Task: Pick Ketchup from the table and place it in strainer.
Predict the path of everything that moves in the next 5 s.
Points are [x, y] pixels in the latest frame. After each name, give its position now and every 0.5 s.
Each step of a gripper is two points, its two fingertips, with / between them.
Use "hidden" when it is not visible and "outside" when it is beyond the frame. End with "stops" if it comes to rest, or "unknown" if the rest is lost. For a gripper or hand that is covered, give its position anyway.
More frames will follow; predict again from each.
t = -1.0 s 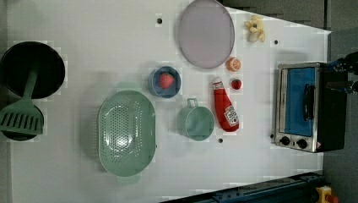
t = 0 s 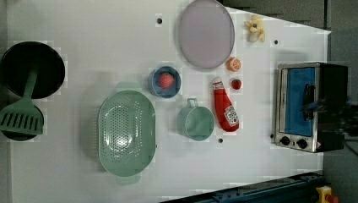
red ketchup bottle: [225, 107] [225, 107] [225, 107] [225, 107] [226, 106] [228, 105] [242, 102] [271, 92] [239, 109] [170, 136] [134, 142]
black robot gripper: [301, 108]/[317, 114] [262, 122]/[280, 124] [248, 112]/[263, 114] [224, 114]/[238, 114] [220, 112]/[233, 113] [220, 111]/[232, 112] [234, 108]/[247, 110] [261, 101]/[278, 104] [228, 117]/[244, 120] [157, 144]/[173, 147] [122, 152]/[137, 156]

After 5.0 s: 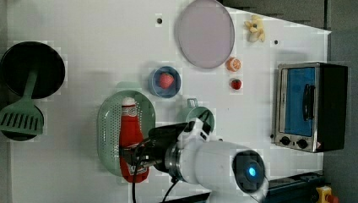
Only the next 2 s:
red ketchup bottle: [132, 142] [125, 136] stops
black robot gripper: [120, 153]/[135, 156] [129, 139]/[144, 141] [203, 114]/[213, 125] [287, 87]/[290, 108] [344, 68]/[342, 96]

